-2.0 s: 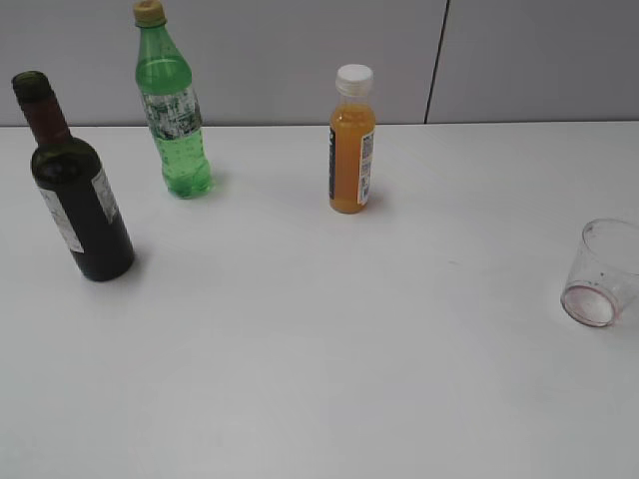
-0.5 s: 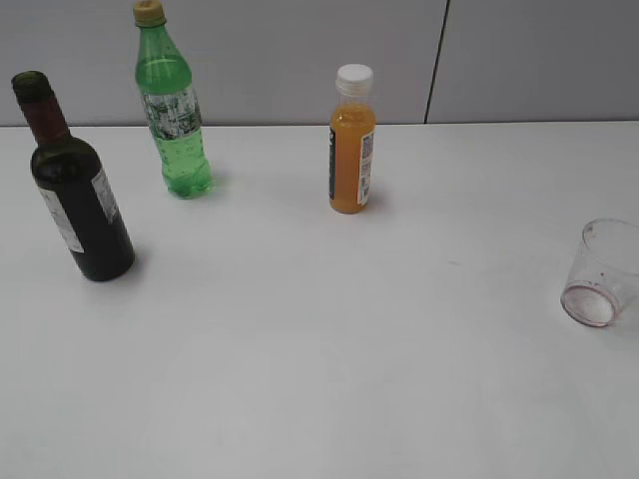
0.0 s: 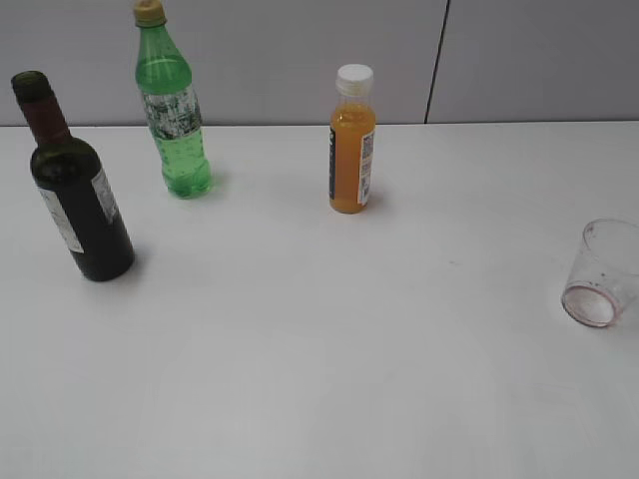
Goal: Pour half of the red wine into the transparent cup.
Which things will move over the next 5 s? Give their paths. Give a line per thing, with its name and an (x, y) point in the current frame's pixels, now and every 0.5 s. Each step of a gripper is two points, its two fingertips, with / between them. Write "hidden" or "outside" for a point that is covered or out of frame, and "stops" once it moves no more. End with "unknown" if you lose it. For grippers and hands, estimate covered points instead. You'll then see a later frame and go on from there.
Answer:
transparent cup: (604, 272) (604, 272) (604, 272) (604, 272) (604, 272) (604, 272) (604, 272) (604, 272) (604, 272) (605, 271) (585, 263)
robot's right gripper: outside outside (622, 270)/outside (612, 291)/outside (602, 298)/outside (581, 347)/outside (575, 323)/outside (559, 308)/(623, 312) (555, 295)/(618, 299) (552, 291)/(611, 294) (559, 290)/(607, 293)

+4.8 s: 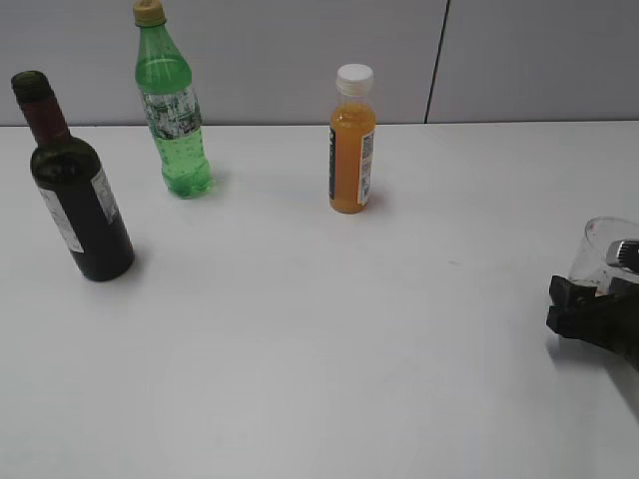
transparent cup: (605, 270) (555, 251) (505, 231) (439, 211) (346, 208) (300, 233) (287, 244) (284, 248) stops
robot's right gripper: (558, 290)/(608, 293) (559, 289)/(607, 292) (506, 272)/(547, 257) (398, 238)/(417, 201) (308, 258)/(316, 219) (269, 276)/(275, 239) (266, 286)/(267, 250) (267, 300)/(263, 262) (267, 307)/(264, 262) (291, 308)/(288, 263) (343, 293)/(343, 249)

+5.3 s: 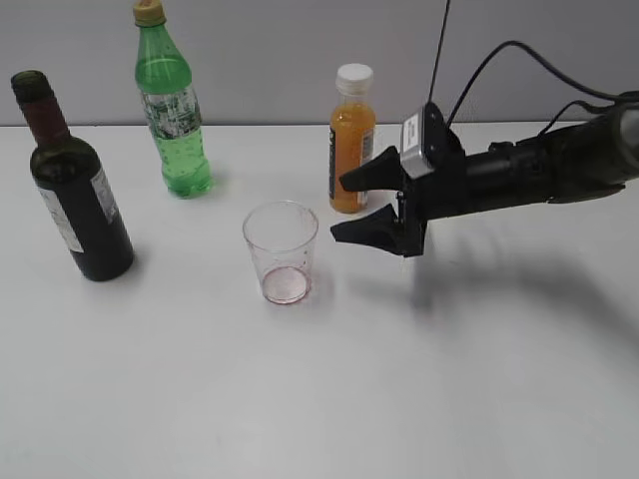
robot's right gripper: (337, 232)/(344, 190) (355, 124)/(375, 85) (494, 5)/outside (611, 27)/outside (629, 60)/outside outside outside outside outside outside outside

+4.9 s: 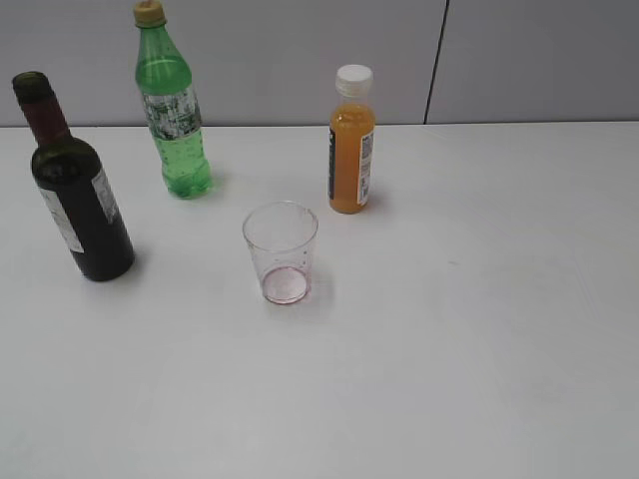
robot's left gripper: outside outside outside outside outside outside outside outside outside outside/(32, 173) (19, 214)/(84, 217)

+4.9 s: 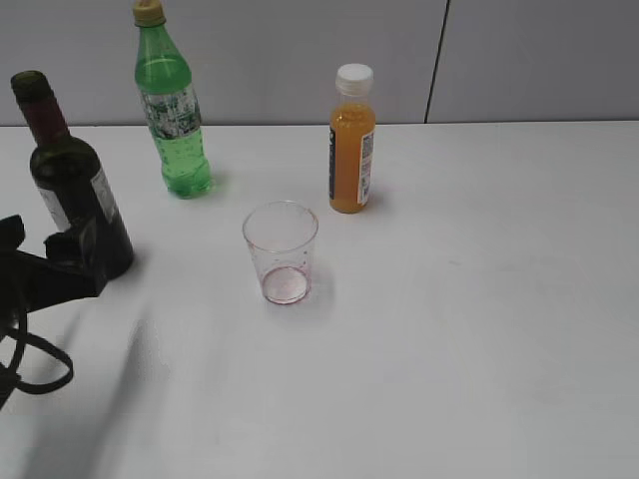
red wine bottle: (76, 186) (75, 185) (75, 185) (71, 184) (63, 182) (56, 180) (51, 180) (53, 179) (44, 165) (59, 160) (79, 156)
robot's left gripper: (19, 207)/(83, 212) (39, 198)/(107, 193) (49, 198)/(116, 192) (32, 188)/(98, 183) (12, 175)/(86, 168) (19, 174)/(90, 164) (15, 175)/(82, 163) (27, 174)/(83, 166) (28, 158)/(88, 156) (60, 151)/(120, 174) (51, 121)/(107, 155)

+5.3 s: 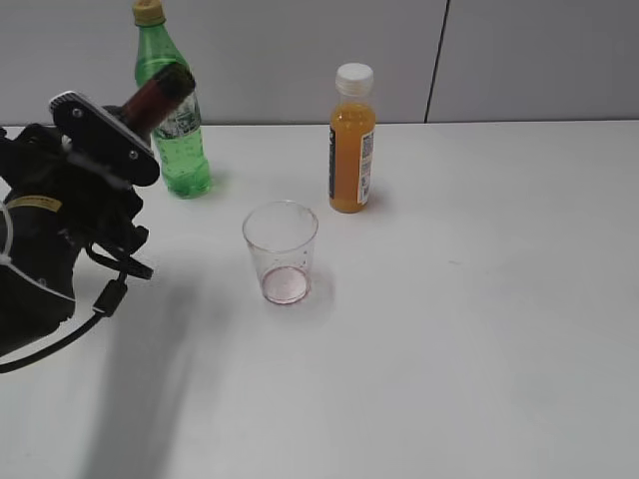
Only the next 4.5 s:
red wine bottle: (90, 154) (108, 163) (126, 175) (130, 179) (134, 184) (139, 188) (139, 189) (139, 189) (138, 183) (138, 175)
robot's left gripper: (59, 121)/(110, 160) (66, 123)/(110, 167) (100, 135)/(131, 183) (115, 132)/(134, 182) (124, 137)/(136, 186) (128, 137)/(137, 186) (129, 137)/(137, 186) (130, 136)/(136, 185) (132, 124)/(138, 173) (129, 119)/(134, 168)

